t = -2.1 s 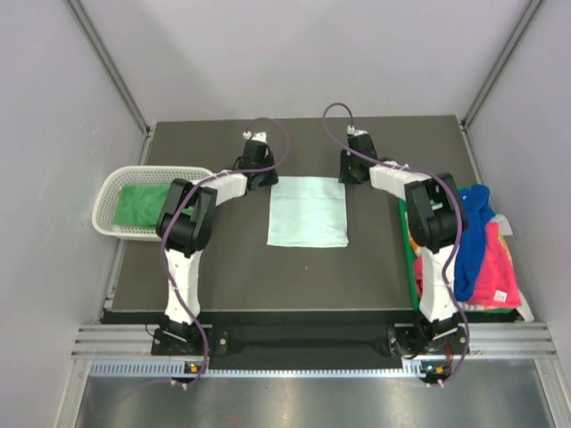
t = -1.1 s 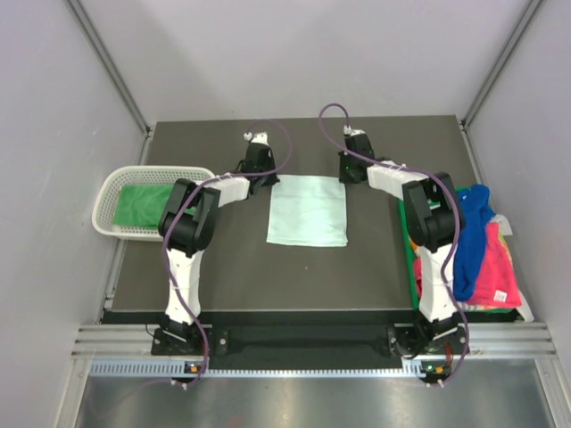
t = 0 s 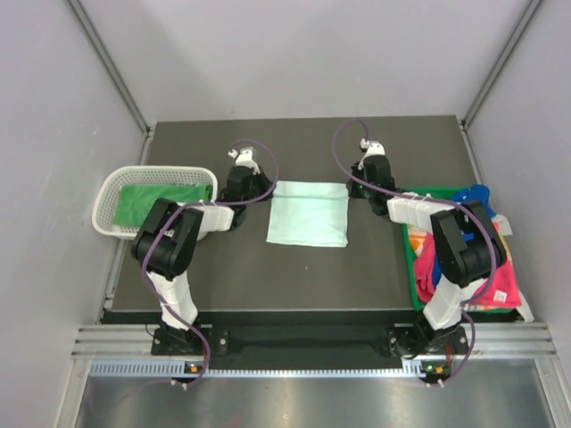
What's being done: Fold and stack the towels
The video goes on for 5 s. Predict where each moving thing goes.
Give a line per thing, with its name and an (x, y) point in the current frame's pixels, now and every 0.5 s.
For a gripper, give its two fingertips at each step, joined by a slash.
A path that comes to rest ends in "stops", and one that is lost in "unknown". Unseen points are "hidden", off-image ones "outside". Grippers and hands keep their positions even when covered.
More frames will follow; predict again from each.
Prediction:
robot's left gripper: (274, 184)/(274, 184) (272, 194)/(272, 194) (270, 207)/(270, 207) (269, 220)/(269, 220) (270, 223)/(270, 223) (264, 224)/(269, 224) (273, 211)/(281, 210) (274, 230)/(278, 230) (271, 233)/(272, 233) (261, 209)/(277, 207) (258, 221)/(274, 217)
robot's right gripper: (347, 185)/(348, 185) (343, 199)/(344, 199) (345, 210)/(345, 209) (347, 215)/(347, 215) (346, 224)/(347, 224) (346, 226)/(354, 226) (339, 218)/(347, 218) (346, 239)/(350, 239) (348, 239)/(355, 239) (328, 205)/(336, 206) (314, 222)/(319, 222)

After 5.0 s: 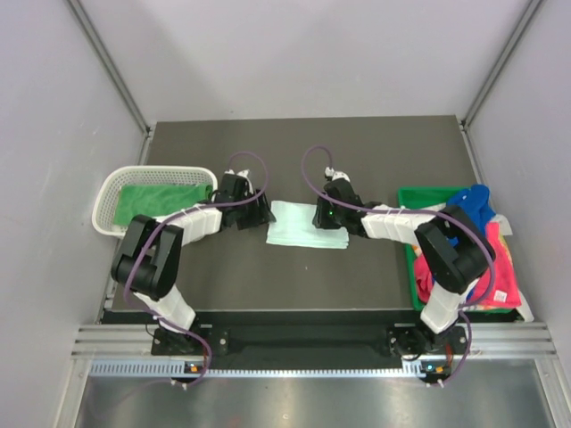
mint green towel: (308, 225) (308, 225) (307, 225) (306, 227) (289, 227) (251, 214) (214, 207) (196, 201) (177, 202) (169, 202) (167, 202)
robot's left gripper: (259, 224)/(275, 220) (265, 223)/(279, 218) (276, 223)/(286, 220) (275, 226)/(275, 226) (258, 219)/(258, 219) (225, 203)/(225, 203) (178, 203)/(178, 203) (156, 196)/(156, 196) (142, 201)/(142, 201) (134, 195)/(135, 195) (126, 200)/(145, 190)
robot's right gripper: (314, 222)/(319, 222) (317, 225)/(322, 225) (319, 225)/(324, 225) (317, 224)/(323, 224) (319, 212)/(325, 212) (319, 214)/(325, 214) (318, 218)/(323, 218) (317, 221)/(323, 221) stops

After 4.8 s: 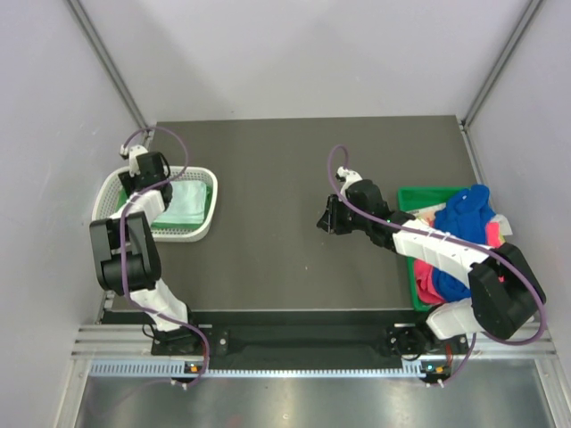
blue towel: (460, 241) (460, 241) (460, 241) (460, 243) (458, 246) (456, 243) (449, 234) (441, 229) (415, 157) (335, 178) (301, 245)
robot's left gripper: (129, 199)/(142, 194) (152, 194)/(176, 178) (248, 207)/(278, 207) (272, 214)/(300, 224) (266, 224)/(294, 236) (267, 225)/(294, 237) (267, 226)/(295, 238) (265, 226)/(293, 237) (257, 210)/(285, 217) (234, 187)/(261, 186) (247, 204)/(271, 200)
robot's right gripper: (318, 224)/(323, 224) (322, 221)/(328, 220) (353, 214)/(362, 214) (438, 222)/(452, 233) (450, 232)/(468, 245) (461, 232)/(462, 233) (456, 213)/(457, 213) (439, 210)/(440, 210) (425, 133)/(426, 133) (316, 155)/(317, 155) (292, 286)/(294, 285)

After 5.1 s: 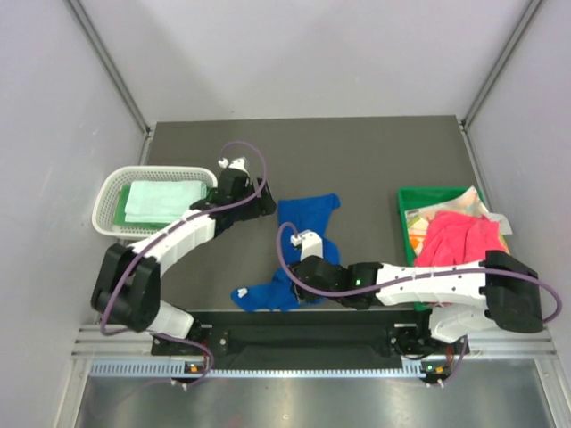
robot's left gripper: (252, 212)/(275, 206) (267, 214)/(285, 208) (275, 208)/(293, 203) (283, 200)/(302, 198) (278, 205)/(293, 204) (277, 202)/(283, 202) (261, 198)/(265, 198) (260, 196)/(272, 194) (268, 200)/(284, 199) (266, 200)/(273, 200) (265, 201)/(273, 200)
robot's right gripper: (292, 287)/(303, 281) (346, 210)/(355, 212) (341, 201)/(349, 202) (337, 201)/(344, 203) (336, 201)/(336, 201) (341, 201)/(341, 201) (352, 199)/(352, 199) stops

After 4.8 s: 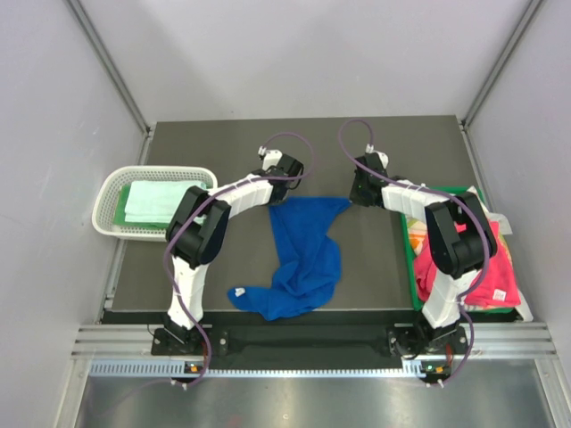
blue towel: (299, 259) (299, 259) (299, 259) (299, 259) (299, 259) (299, 259) (299, 258) (301, 256) (305, 252) stops
robot's left gripper: (264, 201)/(272, 200) (266, 201)/(274, 200) (268, 200)/(276, 199) (269, 200)/(273, 199) (267, 199)/(270, 198) (268, 199)/(269, 199) (262, 200)/(262, 200) (261, 201)/(262, 201) (269, 183)/(270, 182) (274, 184)/(283, 181) (280, 184)/(295, 181)
robot's right gripper: (354, 200)/(354, 200) (354, 200)/(354, 200) (354, 200)/(354, 200) (355, 199)/(355, 199) (356, 199)/(356, 199) (356, 199)/(356, 199) (358, 198)/(358, 198) (359, 193)/(359, 193) (365, 185)/(365, 185) (363, 167)/(363, 167) (364, 172)/(364, 172)

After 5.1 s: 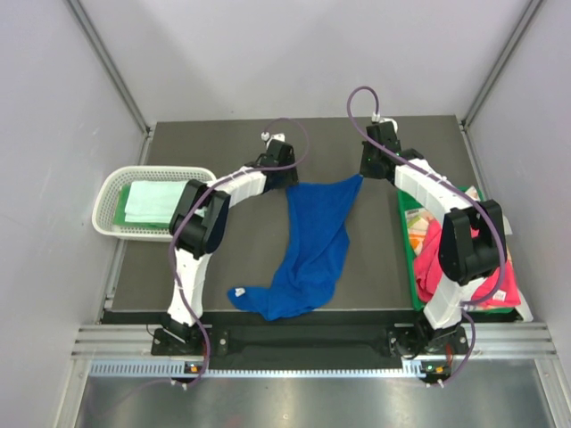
blue towel: (307, 251) (307, 251) (307, 251) (307, 247) (304, 212) (312, 182) (231, 226) (245, 258) (253, 267) stops
robot's left gripper: (280, 184)/(294, 181) (280, 184)/(290, 183) (283, 186)/(291, 186) (286, 187)/(286, 187) (266, 142)/(266, 142) (233, 124)/(233, 124) (185, 128)/(185, 128) (277, 154)/(277, 154) (292, 207)/(292, 207) (248, 190)/(248, 190) (247, 188)/(247, 188)
robot's right gripper: (364, 172)/(364, 172) (365, 172)/(365, 172) (366, 173)/(366, 173) (365, 174)/(365, 174) (380, 148)/(380, 148) (428, 111)/(428, 111) (498, 116)/(498, 116) (383, 164)/(383, 164) (327, 225)/(330, 224) (309, 242)/(317, 241) (295, 238)/(304, 239)

